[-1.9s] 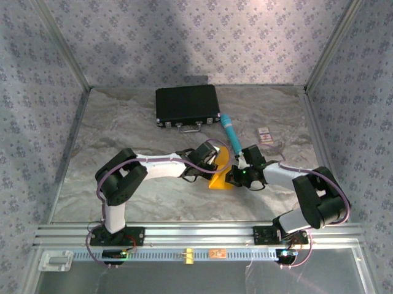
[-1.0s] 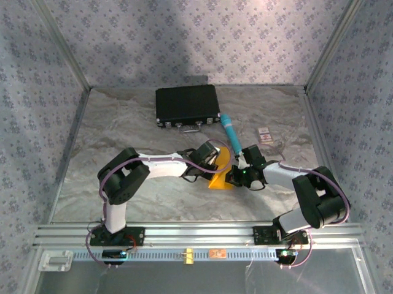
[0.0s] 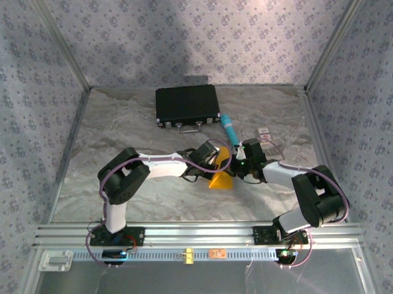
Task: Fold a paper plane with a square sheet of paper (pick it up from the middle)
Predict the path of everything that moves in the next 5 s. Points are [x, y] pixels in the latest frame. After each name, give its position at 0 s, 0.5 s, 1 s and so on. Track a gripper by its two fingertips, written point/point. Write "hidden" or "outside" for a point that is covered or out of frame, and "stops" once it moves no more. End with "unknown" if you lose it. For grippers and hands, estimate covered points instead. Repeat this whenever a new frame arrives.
robot's left gripper: [211, 171]/[212, 171] [211, 171]/[212, 171] [212, 171]/[212, 171] [212, 171]/[212, 171] [212, 171]/[212, 171] [213, 171]/[213, 171] [213, 171]/[213, 171] [213, 171]/[213, 171] [213, 172]/[213, 172] [209, 166]/[214, 167] [225, 177]/[225, 177]
robot's right gripper: [219, 168]/[219, 168] [219, 171]/[219, 171] [223, 171]/[224, 171] [225, 169]/[225, 169] [228, 167]/[228, 167] [233, 164]/[233, 164] [225, 164]/[226, 164] [222, 168]/[222, 168] [224, 171]/[224, 171] stops

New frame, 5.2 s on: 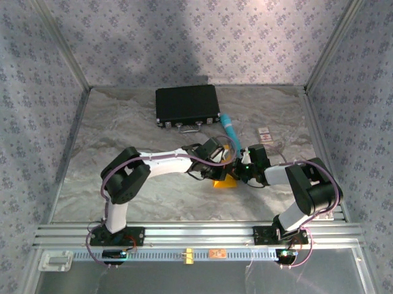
robot's left gripper: [224, 178]/[224, 178] [223, 179]/[224, 179] [220, 183]/[220, 183] [218, 186]/[218, 186] [215, 189]/[216, 189] [210, 195]/[211, 195] [218, 174]/[218, 174] [220, 181]/[220, 181] [217, 185]/[217, 185] stops

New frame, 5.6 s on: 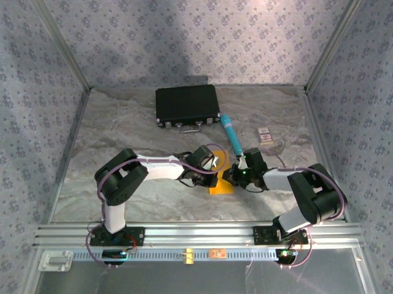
robot's left gripper: [215, 185]/[215, 185] [215, 185]/[215, 185] [214, 184]/[214, 184] [221, 179]/[221, 179] [222, 181]/[222, 181] [218, 184]/[218, 184] [222, 178]/[224, 178] [213, 182]/[214, 182] [213, 185]/[213, 185] [213, 186]/[214, 187] [216, 186]/[216, 186]
robot's right gripper: [222, 178]/[222, 178] [231, 170]/[231, 170] [225, 172]/[226, 172] [225, 172]/[225, 172] [225, 172]/[225, 172] [225, 172]/[225, 172] [226, 168]/[226, 168] [221, 172]/[221, 172] stops

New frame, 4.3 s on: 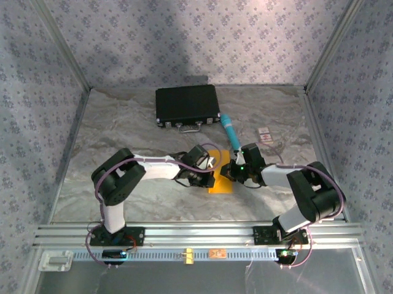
robot's left gripper: [213, 186]/[213, 186] [213, 187]/[215, 187] [212, 192]/[212, 192] [213, 192]/[213, 192] [214, 186]/[214, 186] [212, 189]/[213, 189] [212, 189]/[213, 189] [212, 189]/[213, 189] [213, 188]/[213, 188] [213, 177]/[215, 177] [212, 175]/[213, 176]
robot's right gripper: [219, 174]/[219, 174] [220, 174]/[220, 174] [220, 174]/[220, 174] [220, 174]/[220, 174] [222, 175]/[222, 175] [222, 175]/[222, 175] [216, 181]/[216, 181] [219, 181]/[219, 181] [229, 171]/[229, 171] [232, 174]/[235, 176] [227, 182]/[232, 185]

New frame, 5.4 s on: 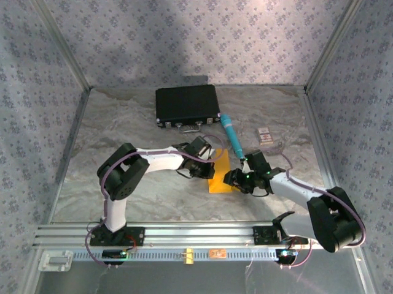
folded orange paper: [219, 171] [219, 171] [219, 171] [219, 171] [218, 171] [219, 170] [227, 167] [229, 167] [219, 170] [206, 173] [206, 173]
robot's left gripper: [211, 177]/[212, 177] [211, 177]/[212, 177] [212, 177]/[212, 177] [211, 177]/[212, 177] [211, 177]/[212, 177] [207, 175]/[211, 176] [172, 159]/[181, 157] [156, 161]/[166, 158] [146, 161]/[157, 157] [147, 164]/[159, 159] [166, 168]/[177, 165]
robot's right gripper: [224, 182]/[231, 186] [220, 179]/[229, 184] [219, 170]/[227, 175] [221, 167]/[227, 171] [224, 166]/[226, 167] [226, 168]/[226, 168] [228, 158]/[228, 158] [233, 158]/[233, 158] [207, 166]/[207, 166] [194, 171]/[202, 169] [219, 170]/[219, 171]

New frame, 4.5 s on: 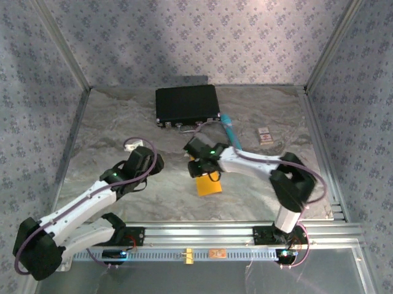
robot's left gripper: [147, 164]/[159, 159] [167, 168]/[177, 165] [176, 170]/[186, 167] [185, 172]/[194, 170] [193, 174]/[198, 172] [196, 177]/[200, 175] [196, 177]/[200, 175] [197, 175]/[201, 174] [196, 172]/[196, 171] stops
robot's right gripper: [194, 171]/[203, 168] [219, 170]/[219, 170] [214, 175]/[214, 175] [215, 177]/[215, 177] [215, 177]/[216, 177] [215, 177]/[216, 177] [215, 177]/[216, 177] [215, 177]/[216, 177] [215, 173]/[220, 176] [205, 183]/[215, 177] [198, 191]/[205, 179]

